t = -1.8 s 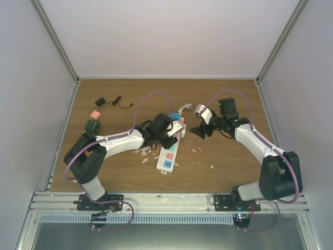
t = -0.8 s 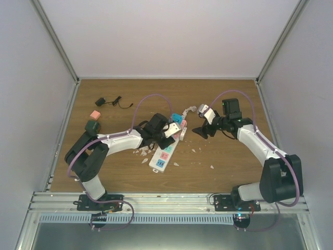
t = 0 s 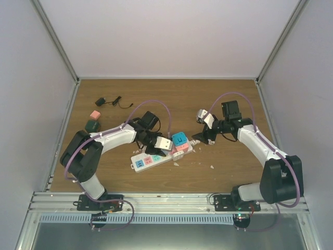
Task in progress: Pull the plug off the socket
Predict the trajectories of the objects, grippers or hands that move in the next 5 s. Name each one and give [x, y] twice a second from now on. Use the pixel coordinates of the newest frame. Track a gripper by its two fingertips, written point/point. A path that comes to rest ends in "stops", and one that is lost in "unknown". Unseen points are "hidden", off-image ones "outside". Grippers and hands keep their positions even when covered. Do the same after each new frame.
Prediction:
small pale blue charger: [166, 150] [162, 149] [162, 149] [162, 149] [162, 149] [162, 149] [162, 149] [162, 149] [163, 145] [147, 134] hidden
robot's left gripper: [167, 148]/[165, 156] [165, 141]/[161, 154] [159, 144]/[158, 156] [160, 142]/[160, 152] [160, 143]/[160, 151] [162, 143]/[163, 151] [157, 147]/[160, 156] [158, 149]/[160, 153] [162, 143]/[163, 148] [146, 136]/[148, 140] [118, 110]/[121, 114]
robot's right gripper: [192, 137]/[197, 122] [186, 140]/[188, 124] [177, 146]/[177, 128] stops

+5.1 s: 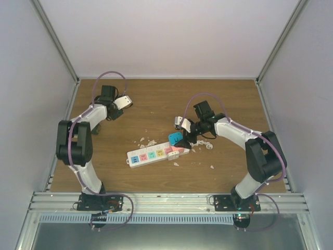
robot's left gripper: [115, 107]/[118, 111] [111, 108]/[113, 112] [111, 109]/[117, 118] [114, 96]/[127, 109] [131, 93]/[142, 107] [165, 126]/[169, 139] [167, 132]/[171, 142] [171, 136]/[173, 141] [175, 137]/[175, 141] [177, 140]/[178, 145] [175, 142]/[175, 144]
robot's right gripper: [175, 146]/[176, 129] [174, 144]/[175, 127] [174, 143]/[175, 126] [177, 139]/[178, 122] [181, 141]/[183, 124] [183, 150]/[182, 133] [182, 152]/[180, 135] [181, 150]/[179, 135] stops

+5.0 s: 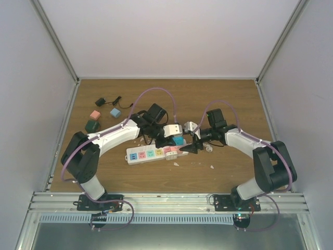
white power strip: [157, 152] [149, 149] [146, 148] stops
bright blue plug adapter: [176, 141] [168, 140] [164, 140] [164, 140] [164, 140] [164, 139] [162, 137] [160, 136] [160, 134] [160, 132] [160, 129]
white plug adapter: [171, 155] [162, 154] [158, 155] stops
pink cube socket: [176, 147] [168, 146] [164, 146] stops
robot's left gripper: [174, 142]/[175, 144] [163, 141]/[164, 143] [163, 142]/[163, 145] [163, 142]/[163, 145] [163, 142]/[163, 145] [163, 140]/[163, 143] [157, 137]/[157, 140] [158, 137]/[158, 140] [159, 135]/[159, 138] [155, 132]/[156, 135] [155, 129]/[155, 132]
robot's right gripper: [180, 149]/[179, 134] [175, 151]/[173, 134] [172, 152]/[171, 136] [169, 155]/[168, 139] [166, 153]/[166, 141] [166, 153]/[166, 141] [167, 153]/[166, 140] [165, 142]/[164, 129] [164, 136]/[164, 134] [164, 135]/[164, 133] [172, 133]/[172, 120]

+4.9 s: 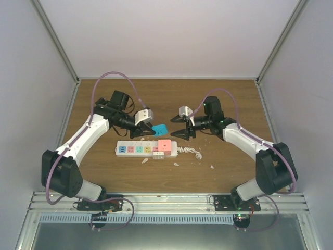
bright blue plug adapter: [160, 130] [163, 124] [164, 122] [165, 121] [166, 122] [161, 121] [148, 115] [135, 114] hidden [124, 115] [123, 115]
robot's left gripper: [155, 130]/[155, 133] [158, 124]/[158, 127] [159, 123]/[159, 126] [160, 122]/[160, 124] [162, 124]/[162, 127] [159, 122]/[159, 125] [143, 116]/[144, 118] [132, 116]/[134, 117] [123, 114]/[125, 116] [117, 114]/[123, 120] [125, 114]/[132, 124]
robot's right gripper: [171, 134]/[171, 122] [171, 127]/[172, 111] [167, 129]/[166, 112] [167, 127]/[166, 110] [167, 125]/[167, 109] [167, 118]/[169, 97] [172, 112]/[180, 94] [173, 117]/[180, 99] [175, 125]/[182, 107] [176, 129]/[182, 111] [174, 141]/[176, 122]

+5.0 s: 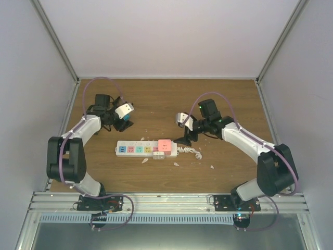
white plug adapter: [159, 155] [159, 155] [159, 155] [159, 155] [159, 155] [159, 156] [158, 158] [158, 168] [160, 159] [154, 137] [156, 132]
robot's left gripper: [126, 114]/[133, 124] [136, 128]/[140, 139] [140, 138]/[143, 149] [151, 147]/[153, 159] [156, 151]/[156, 158] [156, 154]/[157, 157] [156, 155]/[156, 159] [155, 165]/[154, 168] [156, 157]/[156, 160] [150, 135]/[150, 138] [151, 130]/[151, 133]
robot's right gripper: [174, 141]/[176, 123] [170, 153]/[169, 135] [167, 154]/[166, 139] [166, 151]/[165, 140] [166, 152]/[165, 140] [166, 152]/[165, 140] [166, 153]/[165, 141] [165, 153]/[165, 142] [165, 150]/[165, 132] [169, 141]/[169, 119] [166, 145]/[165, 126]

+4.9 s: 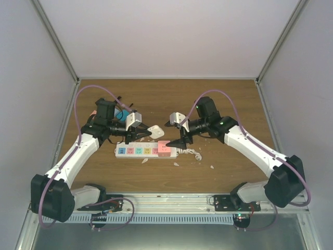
white plug adapter: [156, 132] [157, 133] [158, 134] [159, 134] [153, 129] [147, 123] [144, 118] [142, 115] [139, 114] [136, 116] [136, 116]
robot's left gripper: [151, 130]/[151, 133] [152, 131]/[152, 134] [153, 132]/[153, 134] [154, 132]/[154, 135] [149, 127]/[149, 130] [141, 122]/[143, 124] [140, 117]/[142, 118] [139, 114]/[140, 115] [136, 112]/[139, 114] [130, 111]/[136, 114] [128, 112]/[134, 119]
robot's right gripper: [166, 145]/[165, 126] [164, 147]/[162, 130] [161, 146]/[159, 133] [160, 148]/[158, 134] [165, 137]/[165, 118] [171, 140]/[172, 121] [171, 140]/[172, 121] [171, 141]/[172, 122] [171, 141]/[171, 123] [171, 142]/[171, 123] [169, 146]/[169, 127]

